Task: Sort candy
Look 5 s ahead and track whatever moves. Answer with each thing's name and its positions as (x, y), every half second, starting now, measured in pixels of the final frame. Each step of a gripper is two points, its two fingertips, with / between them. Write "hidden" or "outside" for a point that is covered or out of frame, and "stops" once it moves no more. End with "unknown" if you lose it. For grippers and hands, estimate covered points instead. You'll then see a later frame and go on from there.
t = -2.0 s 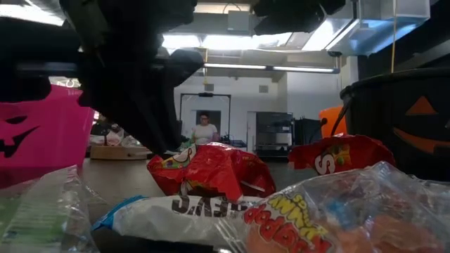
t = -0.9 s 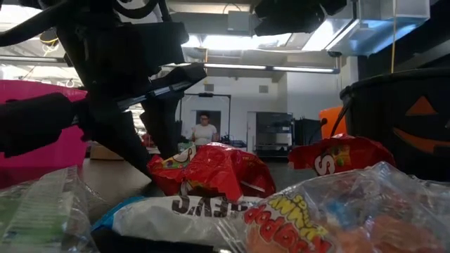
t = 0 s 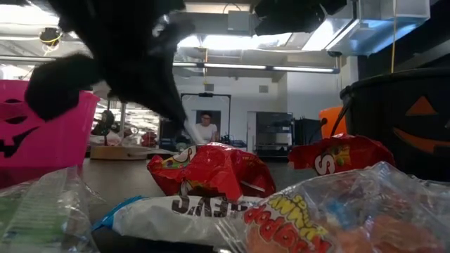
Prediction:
white and blue chocolate bar: (197, 138) (192, 93) (199, 68) (203, 79) hidden hidden hidden hidden hidden hidden (176, 131)
left gripper: (181, 126)/(186, 119) (189, 65)/(194, 59) (197, 34)/(202, 29) (204, 25)/(209, 20) (192, 46)/(197, 41) (159, 119)/(165, 115) (145, 162)/(158, 154) (152, 168)/(165, 159) (159, 164)/(164, 160) (176, 141)/(181, 137) (193, 93)/(198, 89)
right gripper: (255, 32)/(254, 11) (248, 46)/(237, 16) (216, 64)/(204, 36) (194, 65)/(188, 56) (208, 66)/(204, 61) (230, 52)/(225, 45) (235, 45)/(229, 37) (237, 49)/(231, 40) (238, 50)/(231, 41) (237, 51)/(231, 42) (237, 60)/(232, 50)

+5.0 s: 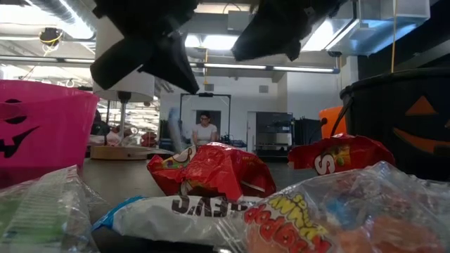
white and blue chocolate bar: (176, 131) (137, 168) (137, 168) (137, 168) (138, 168) (142, 167) (155, 168) (157, 168) (160, 168) hidden hidden
left gripper: (193, 93)/(198, 89) (174, 109)/(179, 105) (91, 147)/(105, 145) (100, 161)/(119, 151) (111, 173)/(131, 157) (130, 171)/(137, 167) (141, 148)/(146, 144) (130, 156)/(140, 149) (139, 172)/(158, 158) (151, 175)/(170, 160) (154, 174)/(163, 165)
right gripper: (237, 60)/(232, 50) (235, 93)/(226, 81) (235, 93)/(226, 81) (235, 93)/(226, 81) (235, 93)/(226, 81) (235, 93)/(226, 81) (223, 95)/(216, 84) (214, 118)/(210, 111) (212, 123)/(209, 117) stops

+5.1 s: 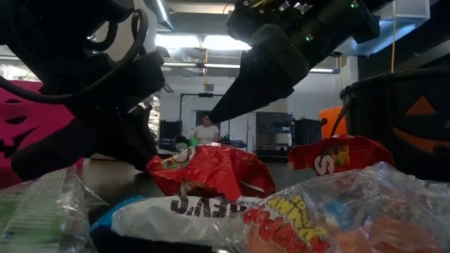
white and blue chocolate bar: hidden hidden (164, 152) (171, 119) (189, 92) (199, 71) (202, 64) hidden hidden hidden hidden
left gripper: (154, 174)/(160, 167) (141, 166)/(148, 160) (158, 136)/(165, 129) (178, 87)/(185, 81) (191, 55)/(197, 49) (204, 34)/(210, 29) (206, 28)/(212, 23) outside outside outside outside
right gripper: (212, 123)/(209, 117) (209, 119)/(205, 113) (205, 114)/(201, 108) (200, 103)/(192, 95) (195, 88)/(177, 75) (191, 85)/(182, 77) (187, 85)/(182, 77) (216, 46)/(212, 39) (238, 18)/(235, 10) outside outside

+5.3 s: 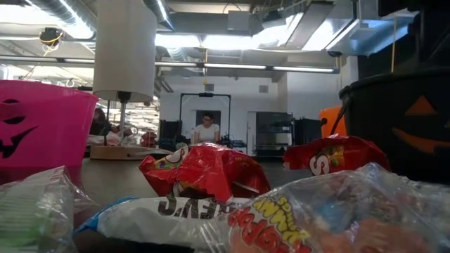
red Skittles packet: (337, 156) (337, 156) (337, 156) (337, 156) (337, 156) (327, 154) (312, 142) (276, 12) (314, 0) hidden hidden
right gripper: outside outside (387, 31)/(394, 25) (337, 91)/(380, 94) (328, 146)/(396, 157) (341, 160)/(384, 168) (349, 157)/(361, 164) (295, 19)/(300, 21) (323, 0)/(330, 2) (356, 42)/(363, 45) (361, 50)/(367, 51)

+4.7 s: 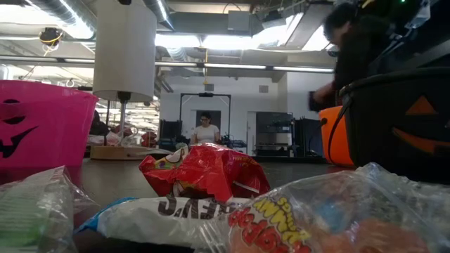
clear gummy candy packet: hidden hidden hidden hidden hidden hidden hidden hidden (318, 9) (251, 8) (240, 2)
right gripper: (372, 62)/(378, 65) (352, 39)/(357, 38) outside outside outside outside outside outside outside outside outside

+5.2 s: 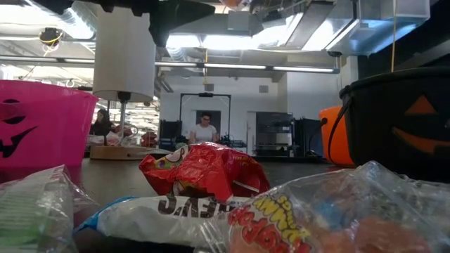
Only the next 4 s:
clear gummy candy packet: (234, 0) (217, 11) (208, 21) (202, 27) hidden hidden hidden hidden hidden
left gripper: (214, 9)/(206, 0) (220, 9)/(216, 0) (220, 8)/(219, 1) (201, 14)/(201, 7) (137, 38)/(139, 34) (72, 63)/(77, 60) outside outside outside

